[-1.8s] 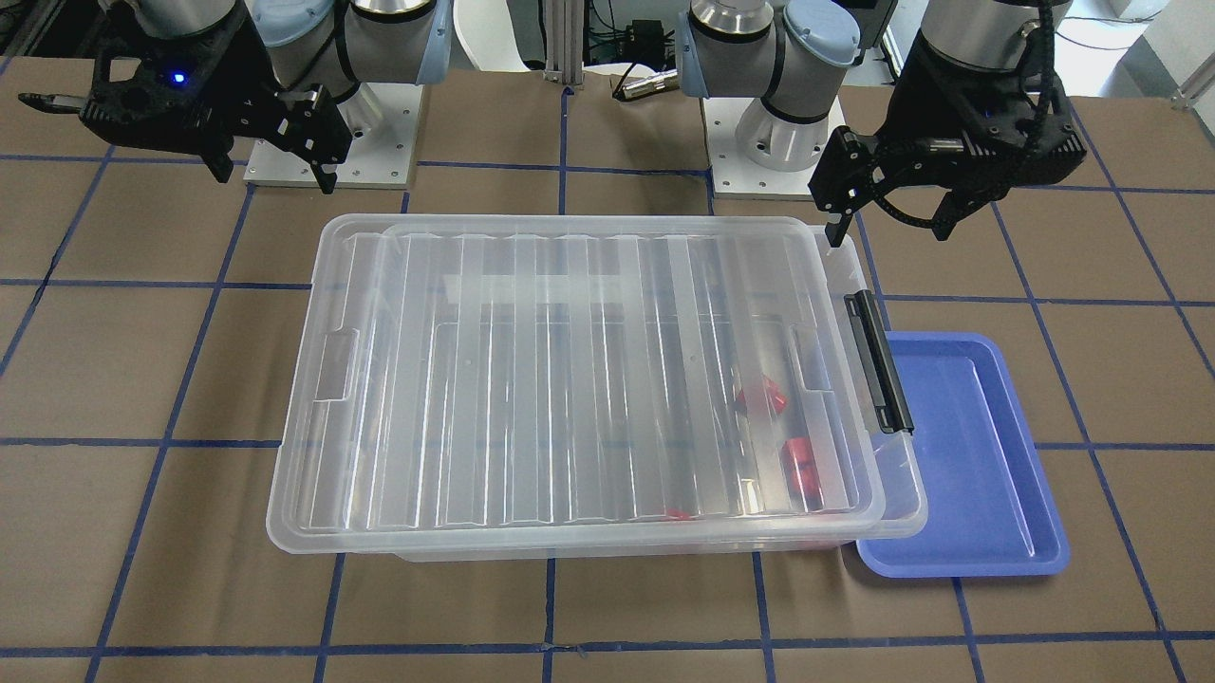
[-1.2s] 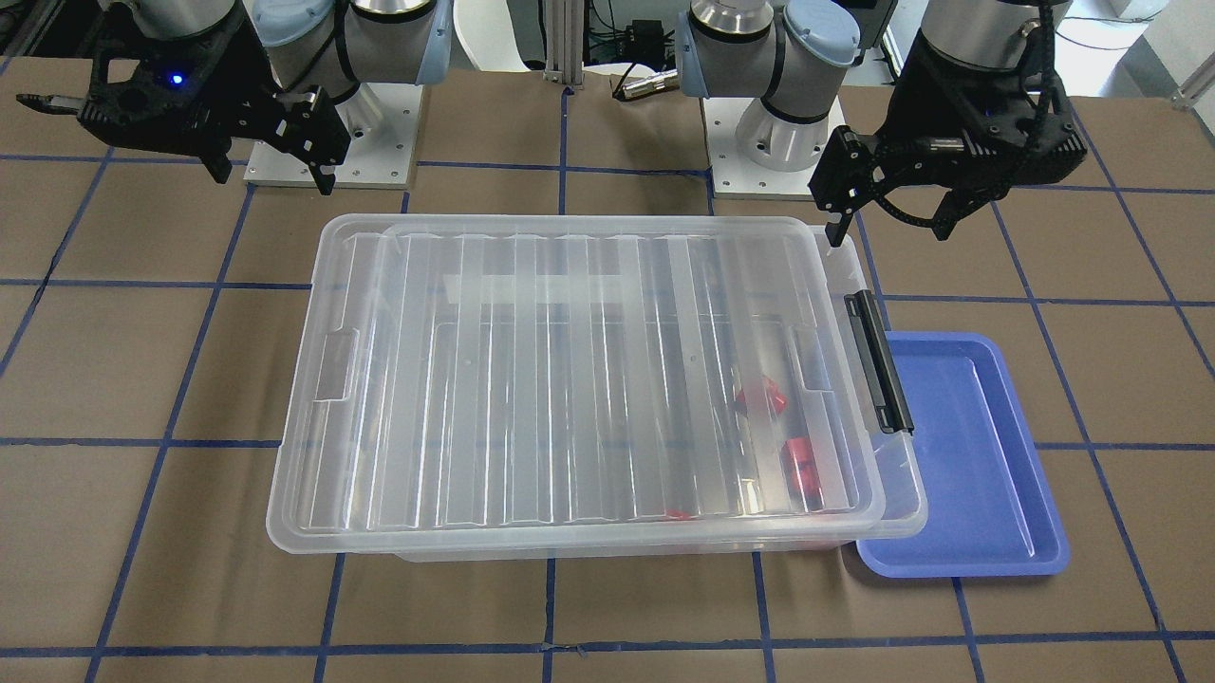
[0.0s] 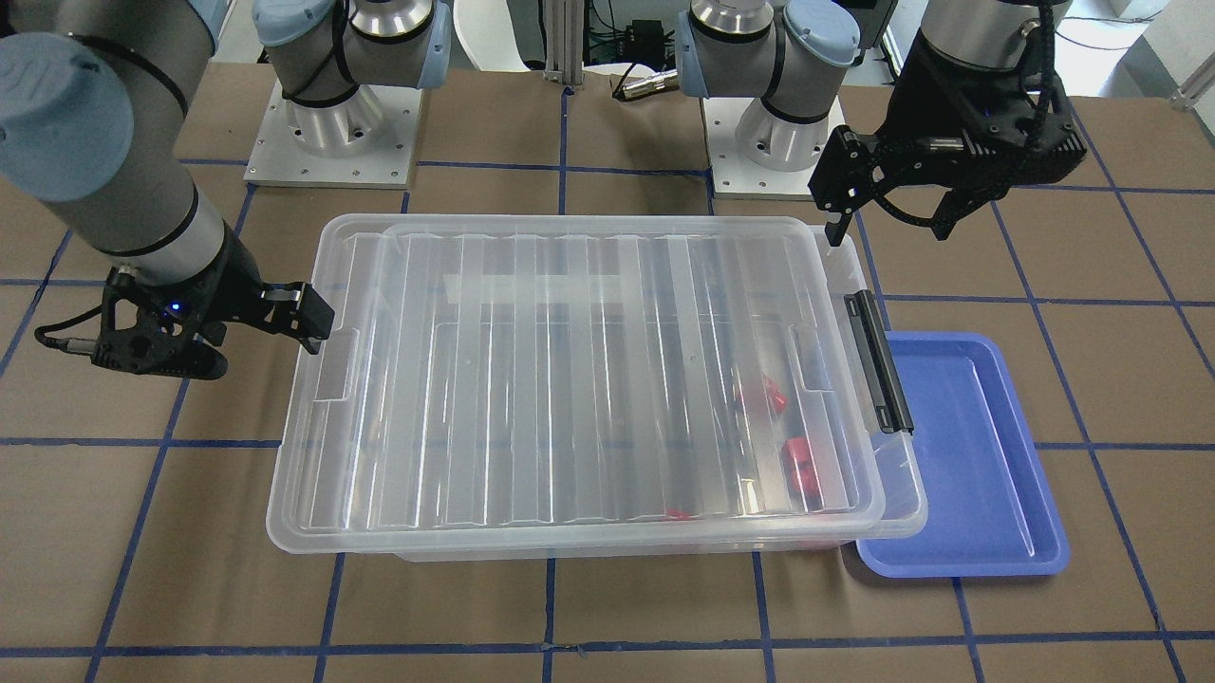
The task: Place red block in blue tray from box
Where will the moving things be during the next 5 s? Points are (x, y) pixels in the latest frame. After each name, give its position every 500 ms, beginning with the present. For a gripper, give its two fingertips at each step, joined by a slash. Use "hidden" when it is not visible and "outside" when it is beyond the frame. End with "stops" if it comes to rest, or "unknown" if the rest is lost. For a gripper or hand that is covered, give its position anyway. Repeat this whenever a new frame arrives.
clear plastic lid: (573, 378) (573, 378) (573, 378) (551, 377) (507, 376) (478, 376) (452, 376) (433, 375) (428, 375) stops
robot's left gripper: (936, 227)/(840, 233) (935, 228)/(840, 233) (935, 228)/(839, 234) (935, 228)/(840, 233) (935, 228)/(840, 233) (935, 228)/(839, 233) (933, 228)/(838, 234) (931, 228)/(836, 234) (929, 228)/(834, 234) (928, 229)/(832, 234) (889, 264)/(801, 264)
robot's right gripper: (314, 344)/(226, 335) (313, 373)/(230, 365) (315, 391)/(232, 386) (290, 397)/(205, 392) (241, 398)/(155, 392) (205, 396)/(117, 392) (177, 395)/(87, 390) (156, 392)/(66, 387) (148, 389)/(59, 383) (142, 379)/(49, 372) (129, 340)/(31, 332)

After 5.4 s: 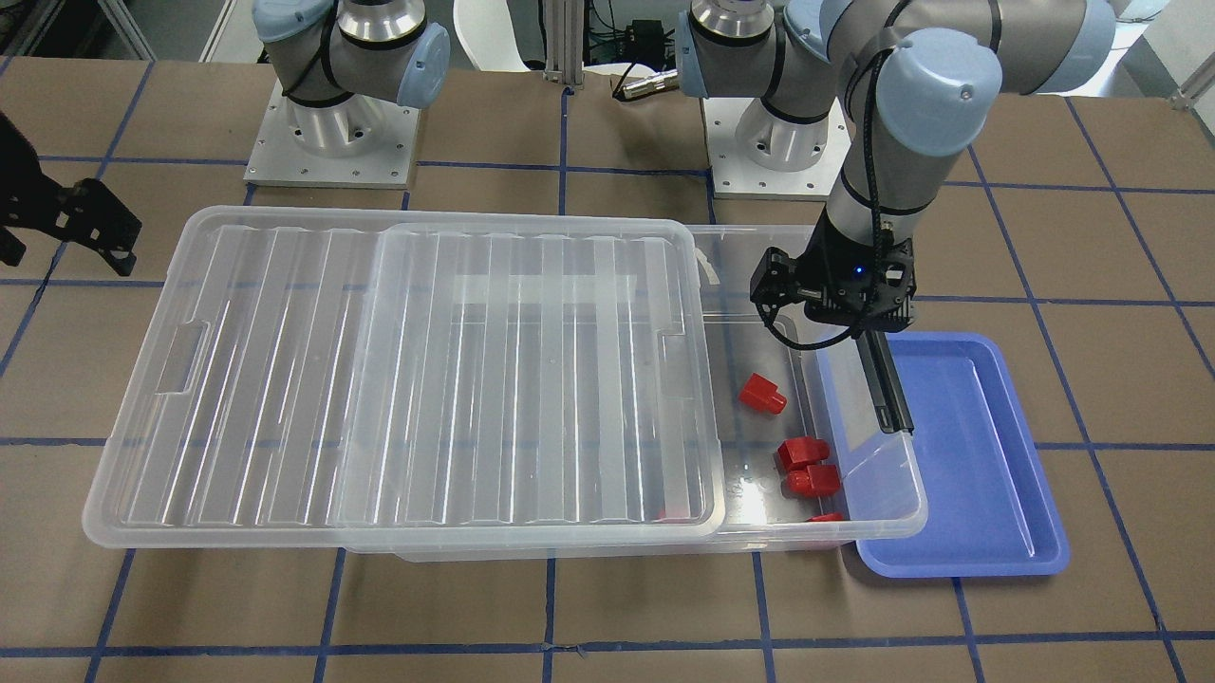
robot's left gripper: (853, 332)/(774, 322) (823, 356)/(750, 340) (810, 352)/(742, 357) (800, 341)/(747, 370) (785, 338)/(745, 379) (772, 335)/(741, 382) (768, 352)/(739, 400) (769, 364)/(741, 413) (766, 365)/(739, 415) stops
robot's right gripper: (125, 267)/(22, 257) (128, 230)/(25, 219) (136, 230)/(34, 219) (141, 229)/(39, 219) (146, 229)/(45, 220) (152, 224)/(51, 215) (165, 212)/(65, 204) (201, 212)/(104, 203) (186, 218)/(89, 209) stops

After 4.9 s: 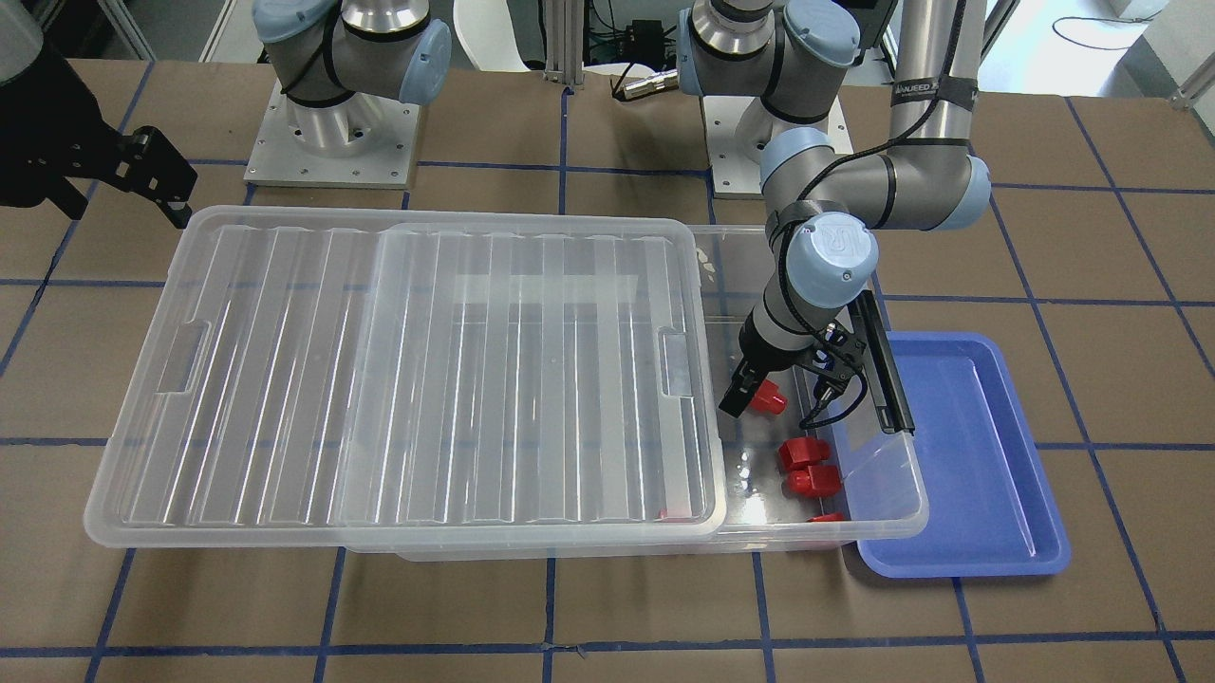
red block: (765, 397) (768, 397) (770, 397) (773, 395) (776, 393) (780, 391) (846, 378) (912, 366) (978, 354) (974, 383) (966, 414)
robot's left gripper: (757, 363)/(730, 413) (762, 363)/(736, 413) (760, 367)/(737, 413) (753, 384)/(743, 404) (758, 390)/(749, 409) (762, 380)/(752, 398) (802, 359)/(787, 376) (877, 324)/(855, 337) (974, 332)/(949, 337) (971, 372)/(949, 373) (964, 407)/(944, 409)

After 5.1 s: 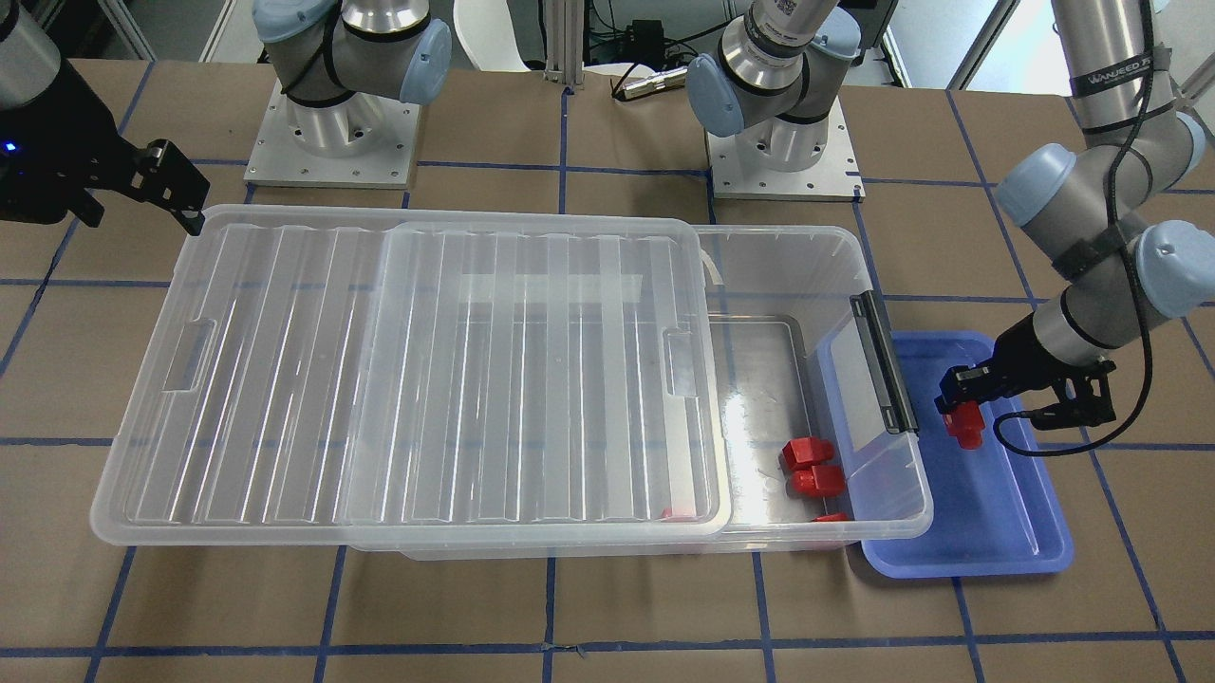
clear plastic lid: (427, 374) (427, 374) (427, 374) (427, 374) (430, 373) (436, 373) (442, 372) (478, 374) (518, 376) (558, 376) (587, 376)
robot's left gripper: (962, 411)/(942, 413) (997, 409)/(944, 419) (1023, 358)/(950, 364) (943, 295)/(855, 293) (920, 275)/(829, 269) stops
robot's right gripper: (196, 228)/(102, 219) (192, 232)/(98, 223) (126, 273)/(35, 263) (121, 319)/(34, 314) (139, 333)/(55, 329) (153, 338)/(71, 334) (169, 337)/(89, 332) (198, 344)/(120, 337) (244, 350)/(167, 339) (294, 354)/(218, 341) (312, 353)/(235, 340)

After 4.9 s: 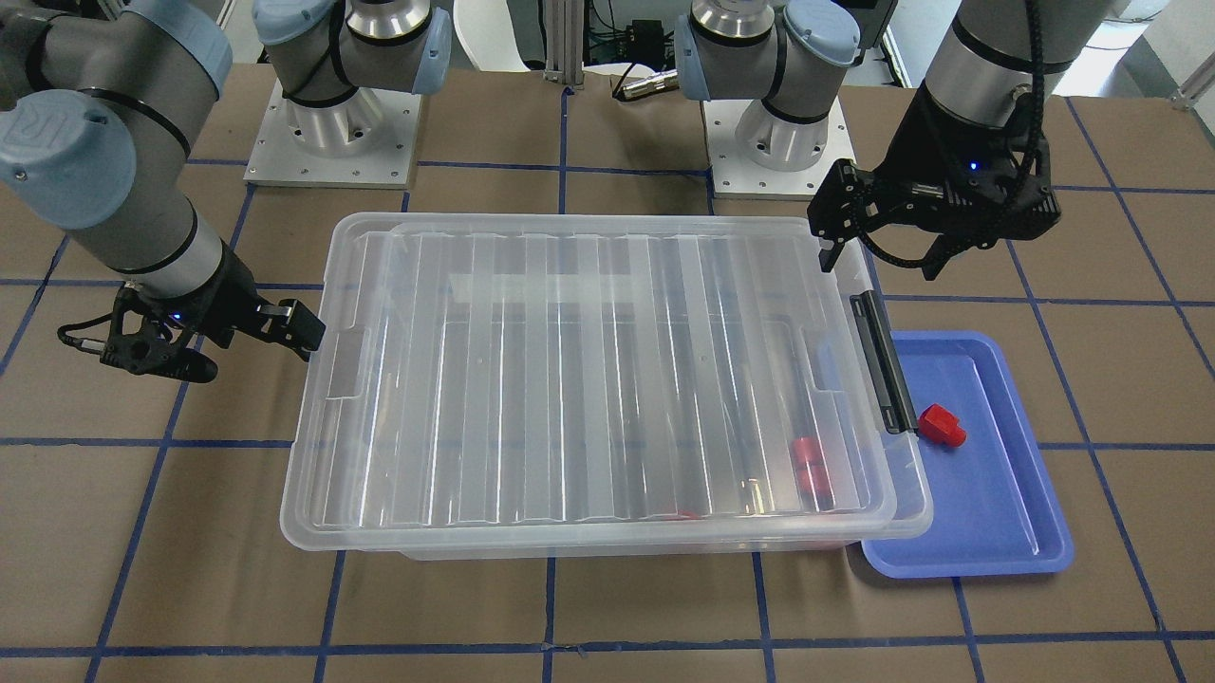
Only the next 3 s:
robot's right gripper: (309, 353)/(233, 340) (294, 350)/(213, 336) (275, 260)/(184, 242) (332, 229)/(243, 210) (329, 223)/(240, 203) stops

